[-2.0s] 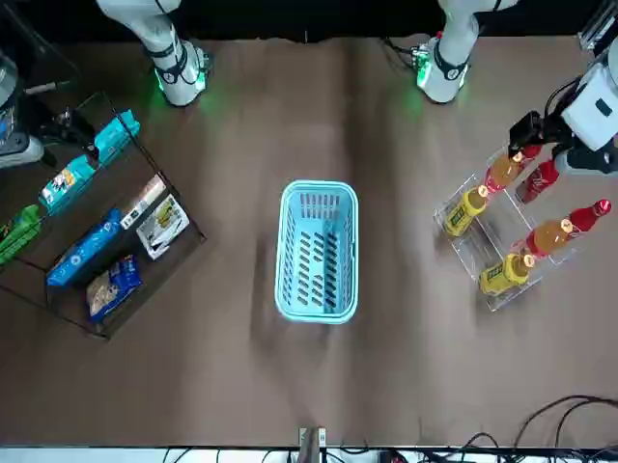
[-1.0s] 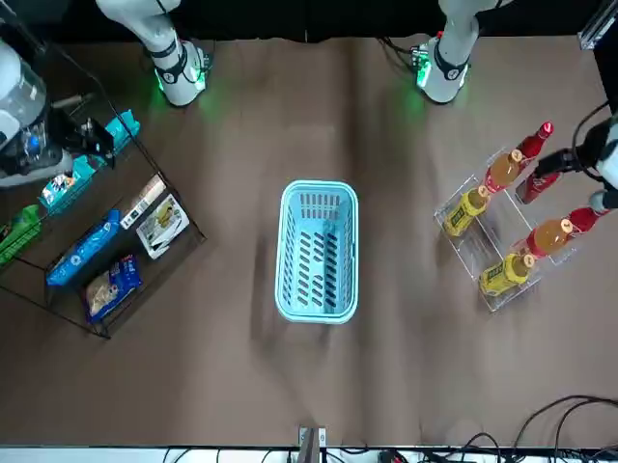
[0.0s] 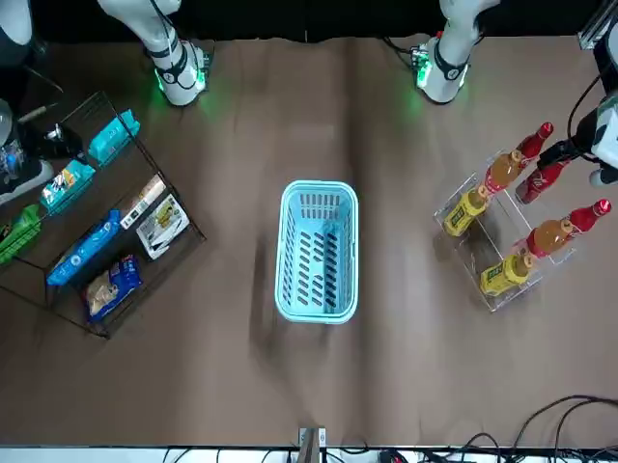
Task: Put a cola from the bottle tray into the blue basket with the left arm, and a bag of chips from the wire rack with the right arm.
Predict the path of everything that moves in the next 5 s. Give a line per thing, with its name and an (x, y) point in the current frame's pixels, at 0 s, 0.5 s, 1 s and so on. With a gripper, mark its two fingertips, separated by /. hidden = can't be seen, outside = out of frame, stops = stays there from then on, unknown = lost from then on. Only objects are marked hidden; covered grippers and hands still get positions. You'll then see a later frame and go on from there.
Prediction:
red cola bottle: (541, 178) (541, 178) (541, 178) (541, 178) (540, 177) (558, 167) (546, 161) (481, 168) (408, 177) (367, 193) (355, 202)
teal chip bag: (67, 185) (67, 185) (67, 185) (68, 184) (66, 183) (65, 182) (58, 180) (67, 176) (78, 171) (117, 161) (165, 159)
left gripper: (79, 166)/(86, 152) (76, 175)/(88, 157) (74, 184)/(90, 161) (74, 181)/(86, 165) (73, 178)/(80, 169) (71, 177)/(77, 169) (61, 172)/(68, 165) (69, 168)/(75, 160) (79, 164)/(85, 156) (118, 156)/(123, 146) (167, 156)/(173, 147)
right gripper: (538, 158)/(546, 169) (542, 159)/(551, 170) (546, 160)/(556, 171) (550, 159)/(558, 169) (550, 158)/(557, 166) (570, 147)/(577, 155) (556, 140)/(564, 149) (487, 148)/(496, 155) (409, 157)/(419, 163) (363, 174)/(374, 178) (351, 182)/(362, 186)

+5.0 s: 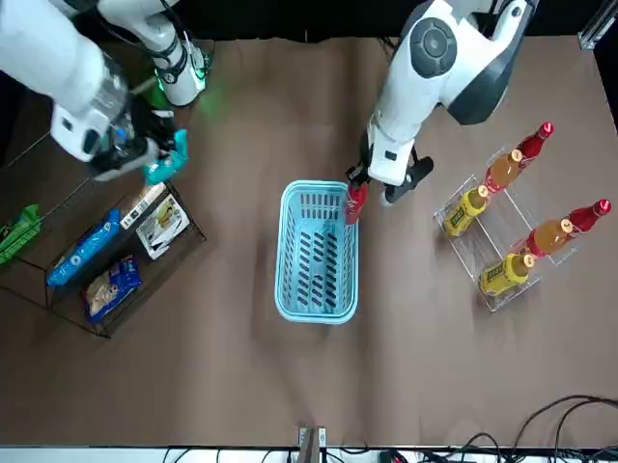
red cola bottle: (355, 202) (349, 207) (345, 212) (341, 216) (338, 218) stops
teal chip bag: (165, 159) (212, 179) (241, 202) (268, 224) (281, 235) (290, 242) (303, 247) (316, 267) (323, 285) stops
left gripper: (167, 156)/(173, 147) (217, 176)/(222, 167) (246, 198)/(252, 189) (274, 220)/(280, 212) (287, 231)/(293, 223) (296, 238)/(302, 231) (308, 242)/(314, 235) (313, 246)/(323, 237) (286, 238)/(298, 226) (220, 207)/(229, 196) (154, 177)/(161, 166)
right gripper: (351, 182)/(362, 186) (341, 191)/(354, 194) (338, 200)/(350, 202) (334, 208)/(346, 211) (338, 221)/(350, 224) (344, 235)/(357, 238) (395, 223)/(404, 228) (445, 201)/(452, 209) (472, 186)/(479, 194) (486, 177)/(494, 181) (500, 169)/(510, 168)

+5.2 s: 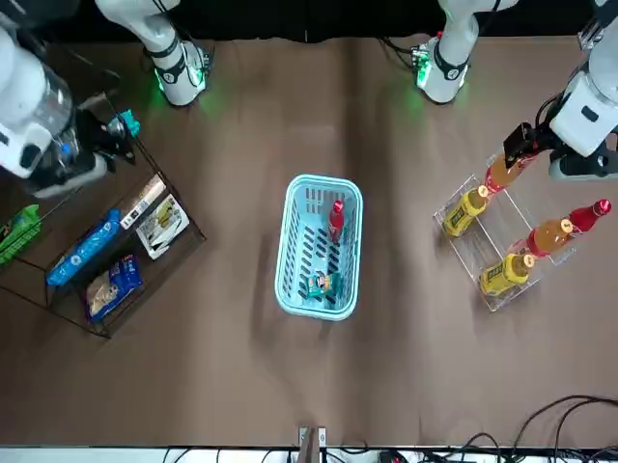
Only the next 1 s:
left gripper: (127, 165)/(133, 154) (112, 160)/(116, 149) (115, 151)/(118, 141)

